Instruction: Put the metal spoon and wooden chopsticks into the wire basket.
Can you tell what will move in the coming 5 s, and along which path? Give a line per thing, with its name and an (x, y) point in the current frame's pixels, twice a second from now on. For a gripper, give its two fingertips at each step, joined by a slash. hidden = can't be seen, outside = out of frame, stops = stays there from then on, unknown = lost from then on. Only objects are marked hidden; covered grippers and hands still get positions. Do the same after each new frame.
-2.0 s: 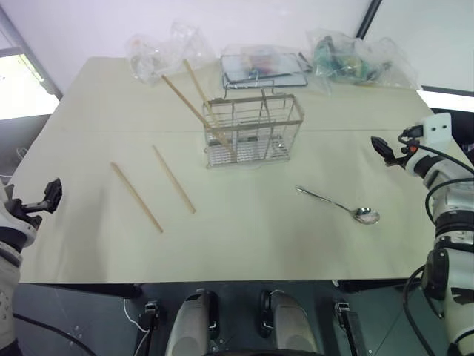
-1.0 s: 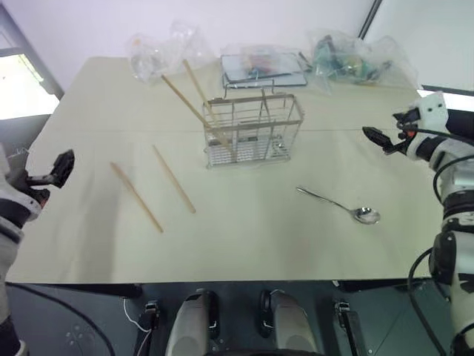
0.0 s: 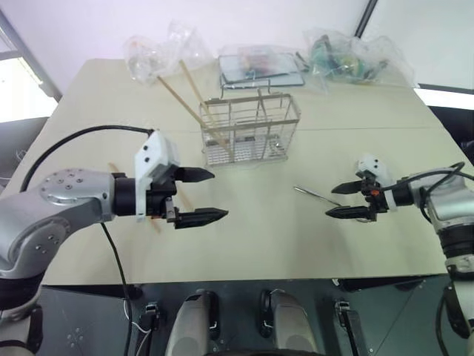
metal spoon: (337, 204) (346, 174) (342, 106) (281, 63) (277, 79) (276, 103) (277, 103) (283, 104) stops
wooden chopstick: (135, 198) (135, 198) (135, 198) (135, 198) (135, 198) (135, 198) (136, 197) (141, 196) (136, 200) (132, 85) (201, 41)
left gripper: (216, 176)/(229, 212) (210, 164)/(225, 200) (206, 126)/(225, 159) (207, 65)/(235, 92) (198, 65)/(227, 93) (170, 78)/(199, 98) (108, 142)/(127, 142) (112, 166)/(133, 164) (117, 171)/(123, 171) (87, 63)/(93, 64) outside
right gripper: (330, 191)/(324, 213) (336, 167)/(334, 177) (334, 101)/(333, 103) (276, 56)/(274, 58) (281, 61)/(274, 62) (311, 72)/(295, 77) (302, 139)/(305, 166) (301, 137)/(300, 164) (304, 135)/(304, 163) (319, 111)/(314, 135) (344, 92)/(334, 111)

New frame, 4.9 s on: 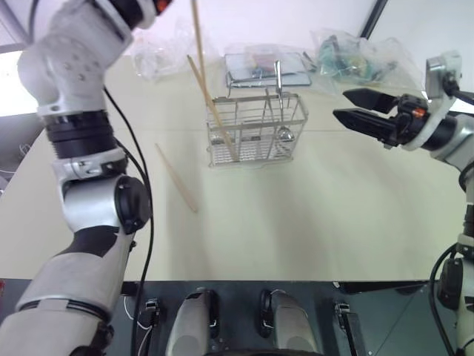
metal spoon: (281, 102) (282, 102) (282, 102) (283, 103) (284, 103) (285, 103) (288, 103) (295, 104) (288, 103) stops
wooden chopstick: (198, 33) (216, 69) (226, 98) (226, 105) (227, 105) (229, 105) (231, 105) (237, 105) (232, 105) stops
wooden chopstick: (178, 178) (178, 178) (178, 178) (178, 178) (178, 178) (166, 163) (135, 126) (115, 56) (208, 26) (237, 63) (225, 102)
left gripper: outside outside (208, 32)/(229, 33) (141, 52)/(169, 52) (131, 124)/(153, 122) (140, 138)/(154, 137) (110, 93)/(120, 92) (89, 13)/(95, 13) outside (240, 23)/(245, 23) (223, 18)/(264, 25)
right gripper: (342, 93)/(333, 112) (352, 90)/(341, 107) (354, 91)/(342, 108) (330, 114)/(324, 138) (310, 134)/(309, 164) (304, 137)/(303, 167) (306, 136)/(303, 164) (311, 131)/(307, 158) (344, 106)/(332, 125) (350, 105)/(336, 125) (349, 103)/(335, 122)

